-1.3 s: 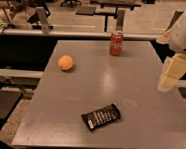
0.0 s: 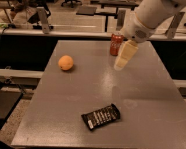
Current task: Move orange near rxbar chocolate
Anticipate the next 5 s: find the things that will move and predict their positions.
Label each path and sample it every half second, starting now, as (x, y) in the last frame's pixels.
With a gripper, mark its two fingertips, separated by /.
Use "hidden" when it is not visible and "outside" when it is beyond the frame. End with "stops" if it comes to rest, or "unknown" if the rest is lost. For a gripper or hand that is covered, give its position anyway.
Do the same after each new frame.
orange: (66, 63) (66, 63) (66, 63) (66, 63) (66, 63) (66, 63) (66, 63) (69, 61) (76, 65) (83, 74) (87, 84)
robot gripper with yellow fingers: (117, 68)/(121, 31) (96, 65)/(101, 32) (77, 65)/(83, 36) (70, 69)/(75, 41) (65, 73)/(70, 47) (64, 73)/(68, 51) (64, 71)/(66, 58) (68, 69)/(69, 55) (75, 74)/(76, 58) (83, 83)/(83, 65) (88, 94)/(86, 75)

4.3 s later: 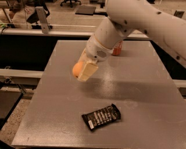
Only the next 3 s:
orange: (81, 70) (85, 81) (90, 92) (92, 96) (92, 98) (92, 99) (93, 100)
robot gripper with yellow fingers: (81, 80)/(81, 62) (86, 91)/(85, 72) (91, 102)/(89, 82) (93, 107)/(90, 86) (96, 110)/(91, 84) (100, 113)/(91, 78) (105, 116)/(92, 73)

